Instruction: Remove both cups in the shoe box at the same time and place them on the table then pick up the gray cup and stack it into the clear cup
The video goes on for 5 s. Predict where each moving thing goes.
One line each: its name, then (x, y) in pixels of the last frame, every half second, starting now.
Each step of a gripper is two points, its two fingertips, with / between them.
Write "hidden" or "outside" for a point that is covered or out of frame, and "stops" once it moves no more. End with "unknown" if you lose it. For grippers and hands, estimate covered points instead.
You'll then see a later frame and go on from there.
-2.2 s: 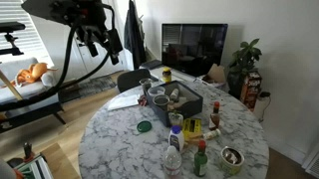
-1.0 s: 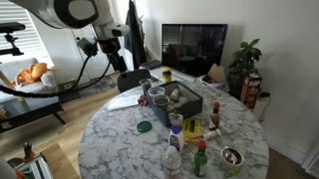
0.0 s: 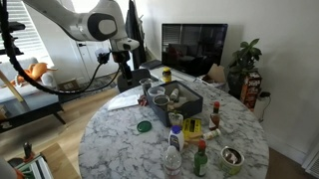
gray cup: (162, 106) (162, 106) (162, 106) (162, 106) (162, 106) (164, 105) (165, 102) (165, 88) (150, 83) (133, 98) (129, 103)
clear plastic cup: (158, 98) (158, 98) (158, 98) (158, 98) (158, 98) (158, 99) (157, 96) (156, 82) (140, 78) (124, 93) (120, 98)
gripper: (131, 85)/(126, 79) (143, 88)/(138, 81) (156, 94)/(150, 87) (162, 98)/(157, 91) (165, 102)/(161, 96) (163, 101)/(162, 99) (164, 98)/(164, 97) (164, 84)/(164, 83) (148, 80)/(147, 79) (131, 93)/(130, 93) (126, 99)/(125, 99)

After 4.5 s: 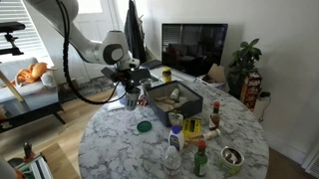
gray cup: (132, 99) (128, 103) (127, 107) stops
clear plastic cup: (123, 94) (120, 98) (118, 101) (119, 103) stops
gripper: (130, 94)/(130, 94) (126, 99)/(125, 98) (124, 103)/(123, 102) (125, 104)/(125, 104) (127, 106)/(125, 105) (130, 107)/(123, 104) (131, 104)/(123, 99) (131, 96)/(123, 92) (135, 102)/(126, 96) (135, 111)/(126, 103) (134, 115)/(128, 110)

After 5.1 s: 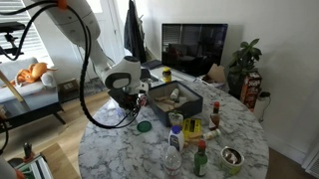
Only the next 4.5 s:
gray cup: (127, 109) (129, 109) (132, 105) (129, 92) (125, 90) (123, 91) (120, 92) (121, 96) (121, 101) (121, 101)
gripper: (134, 116)/(129, 111) (133, 114)/(133, 113) (135, 106)/(134, 106) (132, 91)/(132, 91) (119, 83)/(118, 82) (119, 86)/(118, 86) (123, 92)/(123, 92) (126, 93)/(122, 89) (127, 85)/(119, 79) (121, 78)/(114, 72)

